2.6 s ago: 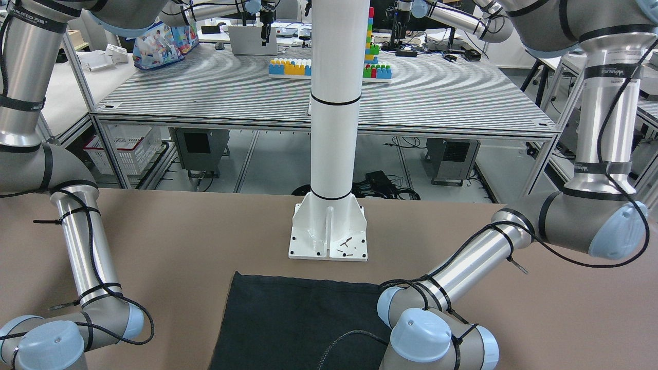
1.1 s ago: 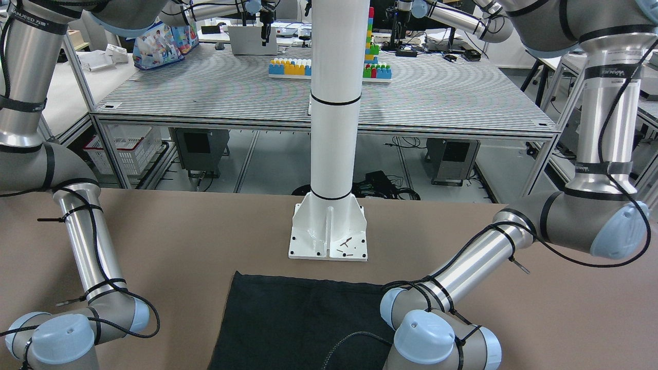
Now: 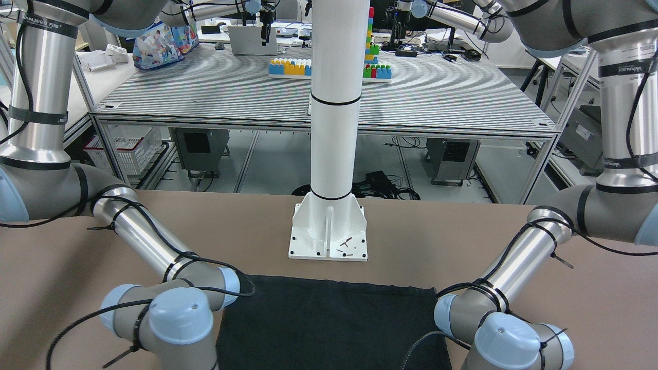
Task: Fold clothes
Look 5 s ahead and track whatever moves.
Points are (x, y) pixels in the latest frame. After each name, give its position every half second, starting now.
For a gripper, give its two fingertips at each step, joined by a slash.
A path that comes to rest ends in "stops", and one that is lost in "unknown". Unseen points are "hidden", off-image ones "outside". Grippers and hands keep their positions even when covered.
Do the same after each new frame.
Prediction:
left gripper: outside outside outside outside outside (250, 314)/(282, 318) (247, 303)/(277, 306) (244, 287)/(270, 290) (240, 271)/(264, 274) stops
right gripper: outside outside outside outside outside (440, 330)/(468, 338) (435, 318)/(460, 325) (428, 303)/(450, 308) (421, 287)/(440, 291) (424, 288)/(436, 290) (427, 290)/(433, 291)

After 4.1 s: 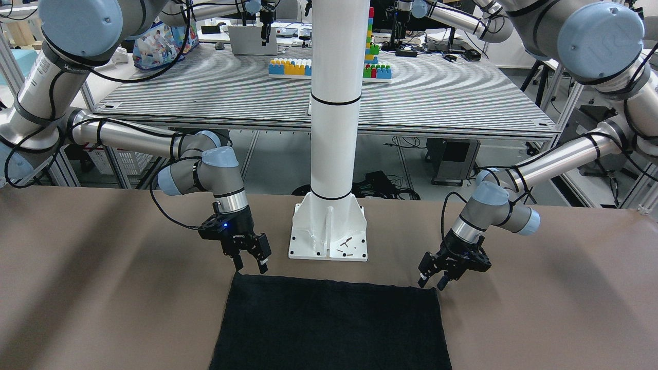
left gripper: (240, 269)/(263, 272) (237, 270)/(261, 273) (235, 270)/(259, 273) (225, 268)/(248, 272) (228, 267)/(246, 271) (234, 267)/(244, 269) (233, 271)/(243, 273) (233, 274)/(242, 275) stops
right gripper: (421, 286)/(439, 289) (424, 288)/(436, 290) (427, 290)/(433, 291) (428, 291)/(431, 292) (428, 291)/(431, 292) (428, 291)/(431, 292) (428, 291)/(431, 292) (428, 291)/(431, 292) (428, 291)/(431, 292) (427, 285)/(431, 286) (426, 272)/(430, 273)

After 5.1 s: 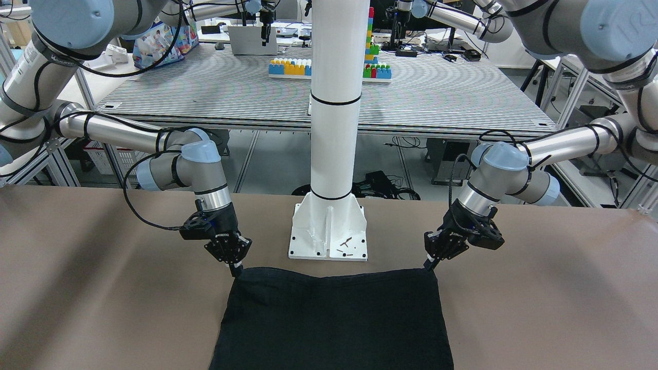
black T-shirt: (333, 322) (335, 308) (337, 295) (338, 289) (336, 295) (335, 306) (336, 321) (337, 337) (337, 348) stops
left gripper: (234, 274)/(237, 274) (241, 243)/(244, 243) (247, 213)/(250, 213) (249, 200)/(252, 199) (244, 217)/(247, 216) (238, 248)/(241, 247) (229, 294)/(233, 293) (221, 341)/(225, 339) (213, 369)/(220, 368) (207, 369)/(220, 369) (200, 369)/(220, 369)
right gripper: (426, 268)/(430, 269) (424, 240)/(428, 241) (423, 211)/(427, 213) (424, 205)/(427, 207) (428, 235)/(432, 237) (430, 251)/(434, 253) outside outside outside outside outside

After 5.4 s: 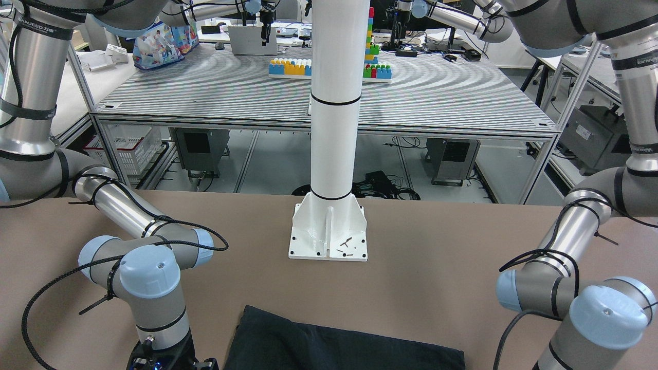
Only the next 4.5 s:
left gripper: (195, 369)/(220, 369) (202, 369)/(226, 369) (208, 369)/(233, 369) (215, 369)/(239, 368) (226, 369)/(245, 368) (237, 369)/(251, 367) (247, 369)/(257, 367) (254, 369)/(265, 366) (260, 369)/(273, 365) (250, 369)/(275, 369)

